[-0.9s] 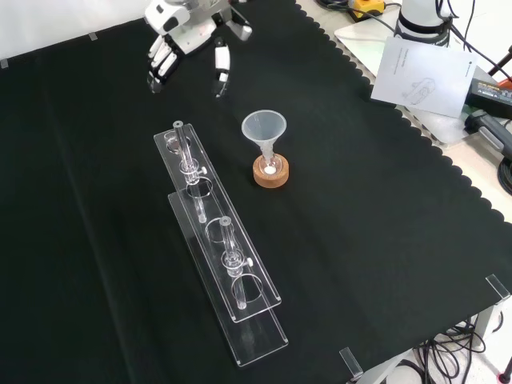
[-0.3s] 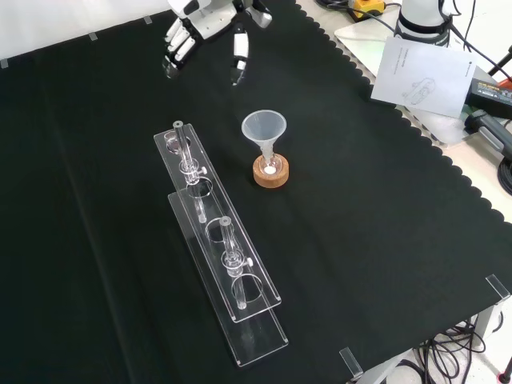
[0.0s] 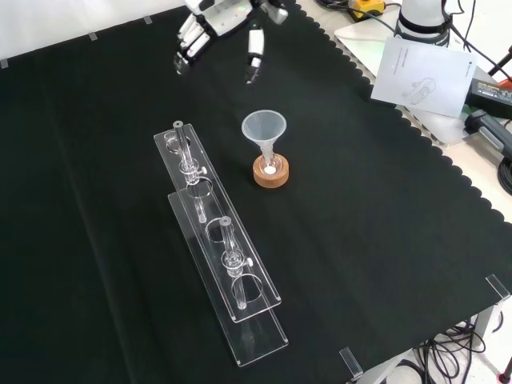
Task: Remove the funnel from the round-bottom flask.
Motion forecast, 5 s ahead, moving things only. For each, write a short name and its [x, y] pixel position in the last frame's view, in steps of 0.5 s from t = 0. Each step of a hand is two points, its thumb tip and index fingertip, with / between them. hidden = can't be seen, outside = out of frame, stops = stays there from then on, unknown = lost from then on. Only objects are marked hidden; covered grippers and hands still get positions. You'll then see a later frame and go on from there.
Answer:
white five-fingered robot hand: [249, 82]/[181, 73] [289, 89]/[218, 86] [301, 99]/[226, 99] [305, 112]/[231, 116] [308, 123]/[235, 130] [307, 132]/[235, 140] [302, 137]/[232, 145] [296, 138]/[232, 145] [293, 137]/[233, 143] [291, 136]/[235, 141] [289, 135]/[237, 139]

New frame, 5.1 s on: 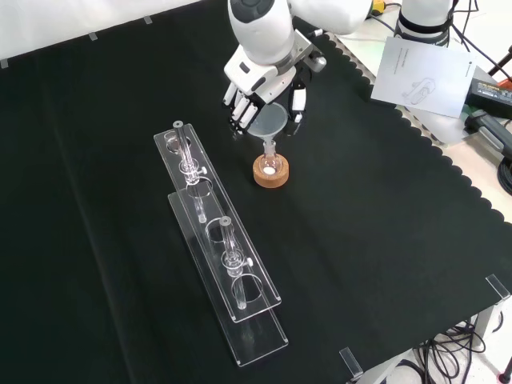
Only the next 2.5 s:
translucent plastic funnel: [266, 126] [262, 108] [258, 91] [247, 74] [220, 63] [203, 62]
white five-fingered robot hand: [289, 134]/[238, 138] [285, 120]/[231, 119] [280, 105]/[225, 100] [269, 89]/[211, 82] [243, 79]/[182, 69] [226, 78]/[164, 68]

